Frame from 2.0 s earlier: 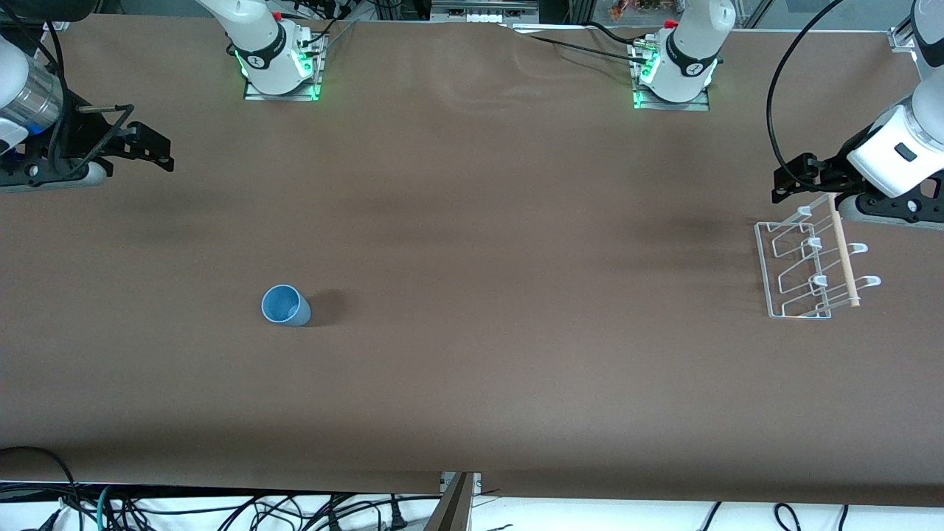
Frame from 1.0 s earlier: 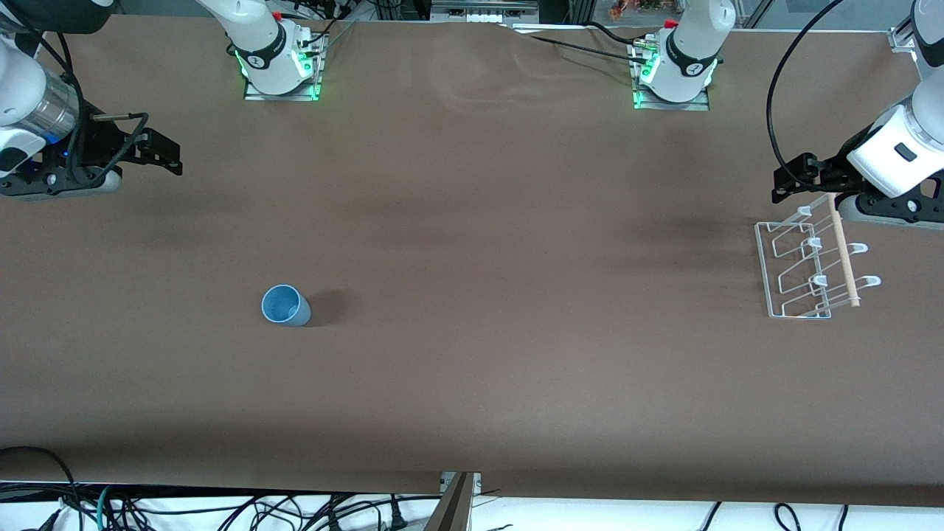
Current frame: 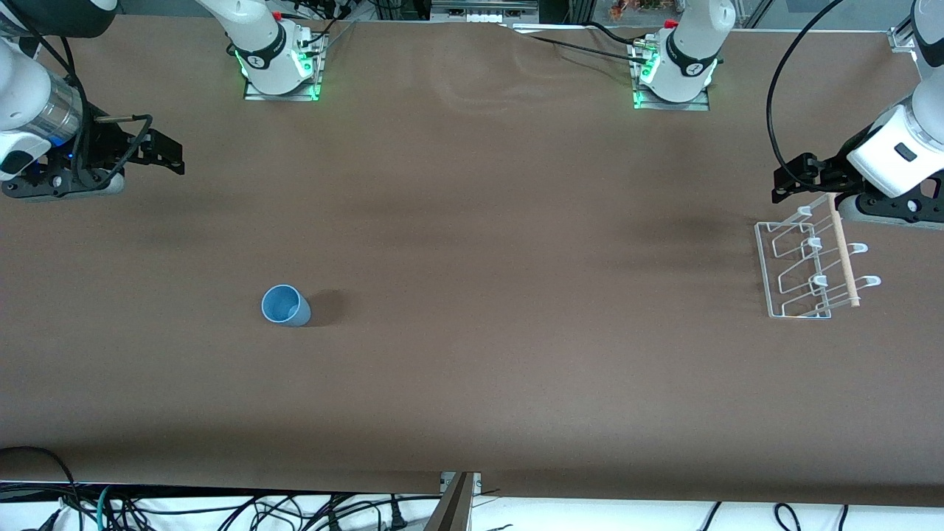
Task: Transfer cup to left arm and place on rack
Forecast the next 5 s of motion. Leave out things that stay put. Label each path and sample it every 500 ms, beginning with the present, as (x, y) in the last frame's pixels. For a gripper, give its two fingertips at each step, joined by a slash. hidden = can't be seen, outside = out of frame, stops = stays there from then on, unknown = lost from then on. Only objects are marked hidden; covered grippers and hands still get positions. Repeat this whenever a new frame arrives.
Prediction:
blue cup: (286, 305) (286, 305) (286, 305) (286, 305) (286, 305) (286, 305) (286, 305) (286, 305) (289, 305) (324, 300) (417, 263)
robot's right gripper: (125, 175)/(180, 170) (126, 176)/(181, 171) (140, 204)/(193, 198) (191, 258)/(236, 253) (228, 287)/(270, 280) (232, 295)/(273, 288) (238, 306)/(278, 301) (252, 308)/(290, 304) (273, 312)/(284, 311) (301, 306)/(302, 306) (412, 258)/(413, 258)

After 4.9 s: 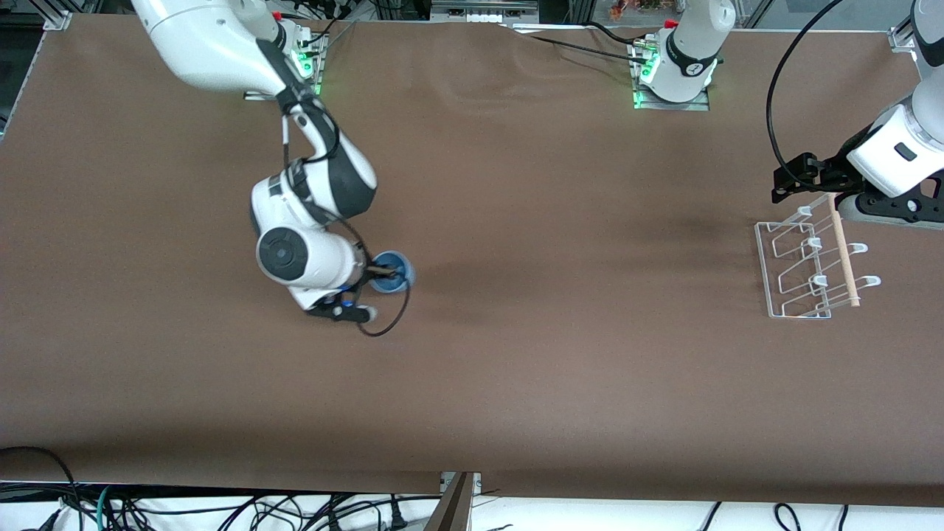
blue cup: (391, 273) (507, 230) (571, 200) (589, 188) (592, 186) (593, 187) (598, 186) (608, 183) (621, 180) (680, 181) (746, 190)
robot's left gripper: (774, 197)/(832, 204) (745, 191)/(800, 202) (684, 161)/(725, 194) (639, 160)/(657, 210) (594, 169)/(598, 219) (588, 173)/(587, 215) (588, 174)/(587, 215) (593, 171)/(591, 213) (625, 163)/(626, 204) (682, 158)/(690, 197) (733, 174)/(749, 210)
robot's right gripper: (382, 270)/(384, 270) (491, 229)/(493, 229) (562, 194)/(564, 195) (578, 186)/(579, 187) (578, 186)/(580, 186) (579, 186)/(580, 186) (578, 187)/(581, 188) (549, 188)/(578, 201) (398, 197)/(433, 216) (221, 223)/(256, 239) (147, 236)/(183, 251)

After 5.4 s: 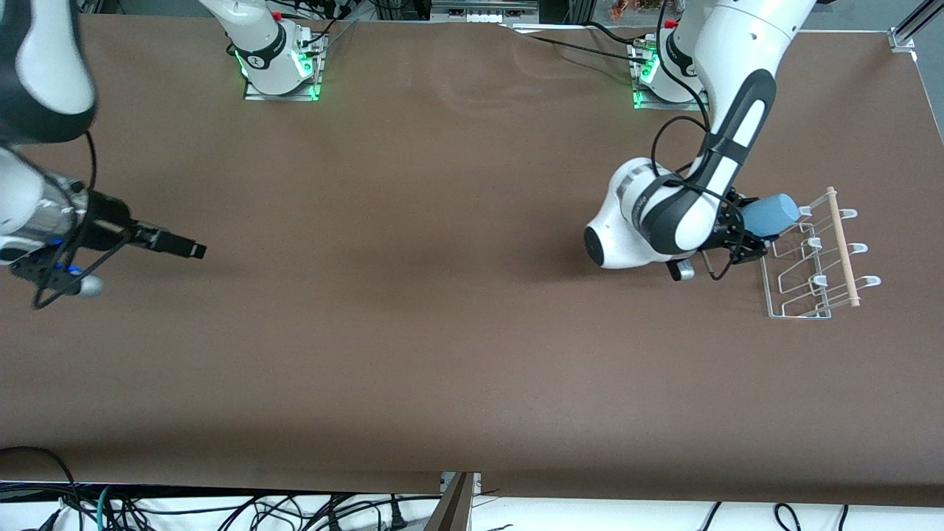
blue cup: (767, 215) (807, 218) (830, 218) (838, 217) (847, 219) (838, 225) (817, 239) (798, 252) (798, 252) (798, 252) hidden
robot's left gripper: (759, 202)/(777, 235) (797, 211)/(811, 241) (825, 211)/(840, 239) (828, 210)/(844, 238) (842, 211)/(858, 239) (836, 217)/(848, 246) (830, 216)/(844, 249) (821, 210)/(845, 241) (782, 208)/(826, 229) (724, 217)/(775, 228) (708, 231)/(763, 239)
robot's right gripper: (163, 239)/(202, 251) (150, 201)/(200, 205) (125, 193)/(178, 194) (117, 191)/(172, 193) (128, 185)/(183, 186) stops

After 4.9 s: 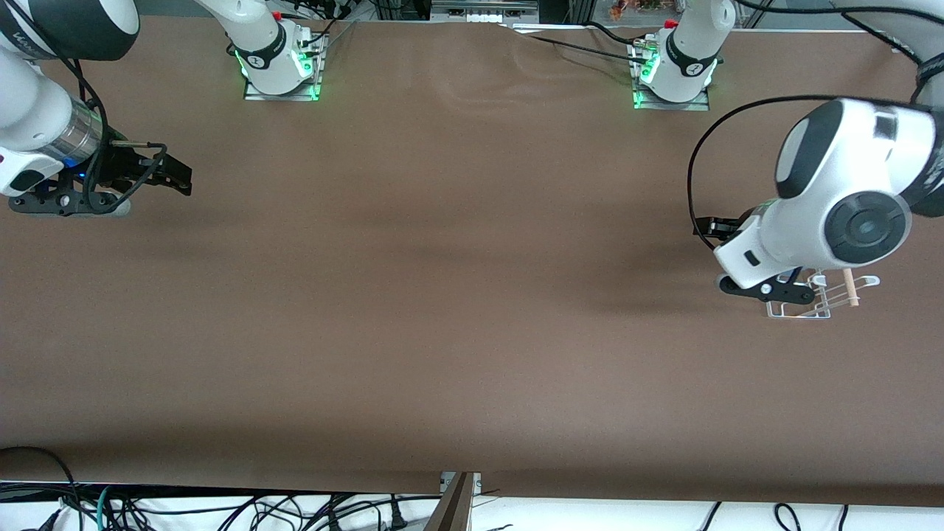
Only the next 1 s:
robot's left gripper: (705, 228)/(759, 236) (726, 226)/(783, 232) (750, 189)/(808, 191)

